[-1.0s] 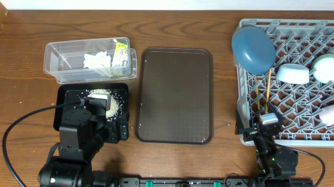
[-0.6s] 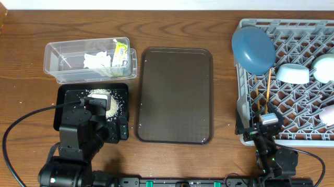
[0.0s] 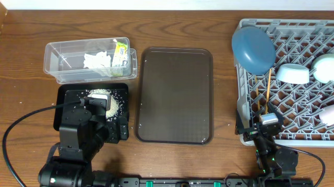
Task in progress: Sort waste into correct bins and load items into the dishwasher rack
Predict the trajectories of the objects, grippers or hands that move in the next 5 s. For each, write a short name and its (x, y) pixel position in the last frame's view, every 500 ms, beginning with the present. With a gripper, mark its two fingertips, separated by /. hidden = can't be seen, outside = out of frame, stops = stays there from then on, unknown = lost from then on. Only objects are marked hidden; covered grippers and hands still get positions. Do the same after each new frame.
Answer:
robot's left gripper: (101, 110)/(129, 113) (100, 113)/(128, 116) (94, 101)/(123, 104) (93, 97)/(122, 101) (104, 105)/(130, 108) stops

